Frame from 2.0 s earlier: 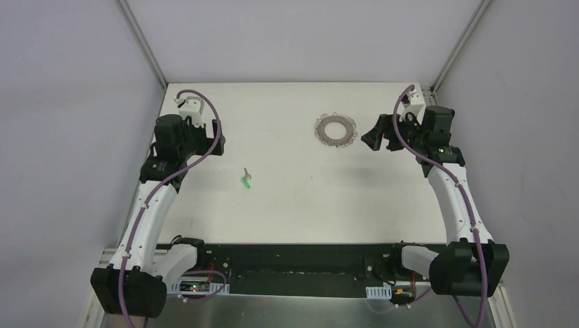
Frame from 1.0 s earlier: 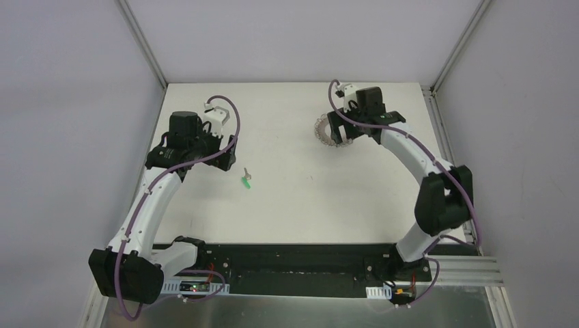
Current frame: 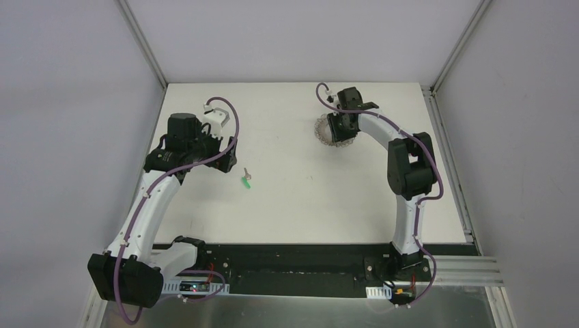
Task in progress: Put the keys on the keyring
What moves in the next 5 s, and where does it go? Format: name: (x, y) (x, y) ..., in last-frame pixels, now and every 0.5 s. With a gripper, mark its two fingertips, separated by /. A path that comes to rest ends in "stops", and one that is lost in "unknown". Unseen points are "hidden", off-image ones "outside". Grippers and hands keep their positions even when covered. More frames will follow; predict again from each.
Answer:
metal disc with keyrings: (336, 130) (336, 130) (335, 134) (327, 152) (313, 159) (309, 168) (304, 178) (312, 170) (316, 165) (310, 166) (311, 165)
robot's left gripper: (211, 148)/(236, 160) (211, 149)/(236, 161) (212, 150)/(236, 162) (238, 138)/(257, 156) (279, 129)/(289, 141) (300, 139)/(303, 147) (308, 145)/(310, 150) (310, 144)/(313, 150) (304, 144)/(309, 153) (306, 140)/(310, 149) (312, 139)/(315, 145)
robot's right gripper: (334, 142)/(341, 140) (336, 144)/(340, 143) (338, 143)/(338, 143) (327, 134)/(327, 133) (315, 144)/(315, 143) (309, 148)/(309, 148) (308, 148)/(308, 148) (311, 146)/(311, 146) stops

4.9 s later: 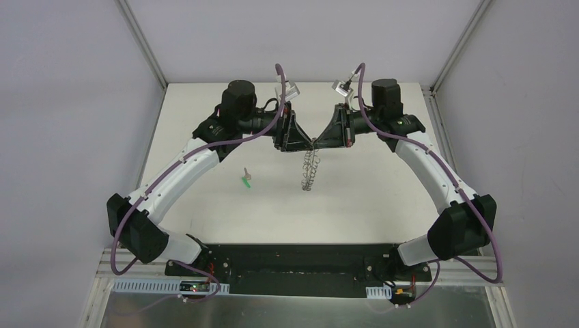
robot's right gripper: (314, 145)/(314, 145) (315, 143)/(315, 143) (315, 142)/(315, 142) (317, 142)/(317, 142) (319, 143)/(318, 143) (319, 144)/(319, 144) (319, 143)/(319, 143) (319, 142)/(319, 142) (320, 142)/(320, 142) (327, 136)/(327, 133) (329, 136)/(329, 133)

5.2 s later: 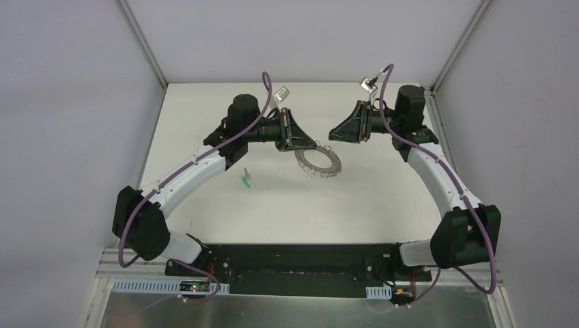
metal disc with keyrings: (318, 161) (318, 164) (309, 168) (291, 173) (290, 189) (298, 185) (302, 182) (299, 179) (301, 167) (309, 162) (308, 166)
robot's left gripper: (317, 143)/(317, 143) (314, 146)/(315, 146) (308, 153)/(308, 154) (293, 160)/(293, 162) (293, 168)/(293, 170) (301, 167)/(301, 168) (302, 167)/(302, 168) (300, 143)/(302, 148) (304, 138)/(305, 142) stops
robot's right gripper: (329, 136)/(330, 134) (329, 139)/(329, 136) (326, 148)/(326, 144) (319, 153)/(318, 149) (306, 167)/(305, 160) (302, 171)/(302, 166) (302, 170)/(302, 170) (302, 155)/(302, 155) (301, 146)/(301, 146) stops

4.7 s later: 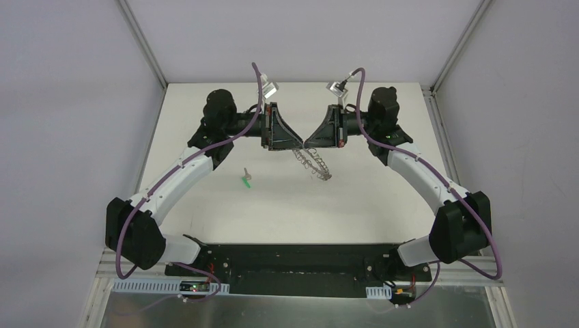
metal disc with keyrings: (311, 161) (306, 169) (303, 160) (306, 160) (308, 161) (309, 161) (307, 162) (308, 166) (303, 181) (308, 182) (308, 179)
robot's left gripper: (303, 139)/(304, 143) (300, 137)/(301, 140) (299, 139)/(299, 140) (303, 142)/(303, 143) (306, 141)/(307, 143) (307, 140)/(307, 142) (309, 140)/(309, 141) (306, 147)/(306, 148) (302, 162)/(302, 163) (309, 160)/(309, 161) (309, 160)/(309, 161)
robot's right gripper: (305, 144)/(305, 144) (307, 147)/(307, 147) (308, 142)/(308, 142) (308, 143)/(308, 143) (308, 143)/(308, 143) (308, 143)/(308, 142) (308, 143)/(308, 143) (310, 147)/(309, 144) (311, 157)/(309, 153) (308, 160)/(308, 157) (309, 162)/(309, 160)

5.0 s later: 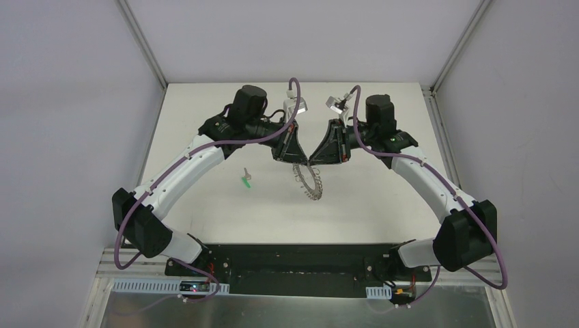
metal disc with keyrings: (308, 178) (312, 179) (317, 180) (318, 194) (317, 188) (316, 202) (316, 217) (306, 212) (302, 205) (316, 208) (315, 208)
robot's left gripper: (309, 160)/(309, 161) (309, 160)/(309, 161) (285, 146)/(293, 160) (260, 159)/(272, 170) (257, 157)/(270, 168) (256, 157)/(268, 167) (255, 156)/(267, 167) (251, 162)/(262, 173) (241, 164)/(255, 174) (234, 177)/(248, 181) (239, 174)/(249, 176)
robot's right gripper: (309, 162)/(309, 160) (309, 161)/(309, 161) (315, 165)/(315, 165) (321, 175)/(321, 175) (322, 177)/(322, 177) (318, 188)/(318, 188) (312, 200)/(312, 200) (309, 201)/(309, 201) (308, 195)/(308, 195) (314, 194)/(314, 194) (316, 191)/(316, 191)

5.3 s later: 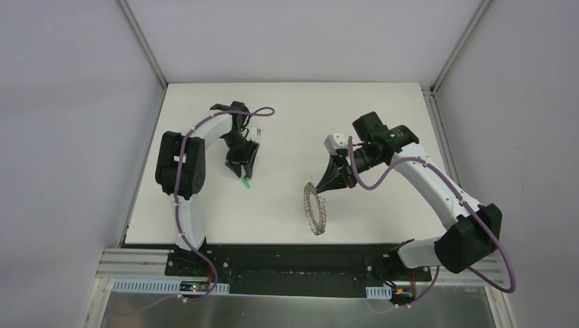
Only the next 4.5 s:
metal disc with keyrings: (315, 208) (317, 197) (321, 195) (322, 201) (328, 198) (334, 201) stops
key with green tag: (246, 178) (255, 182) (268, 187) (280, 192) stops
robot's left gripper: (240, 175)/(250, 177) (246, 180)/(248, 180) (270, 181)/(272, 182) (265, 180)/(271, 182) (276, 180)/(281, 184) (280, 178)/(284, 187) (278, 180)/(281, 190) (281, 181)/(283, 190) (281, 186)/(283, 192) (281, 186)/(282, 190)
robot's right gripper: (317, 190)/(317, 190) (318, 189)/(318, 189) (323, 185)/(323, 184) (325, 184)/(325, 184) (330, 184)/(330, 184) (338, 186)/(338, 186) stops

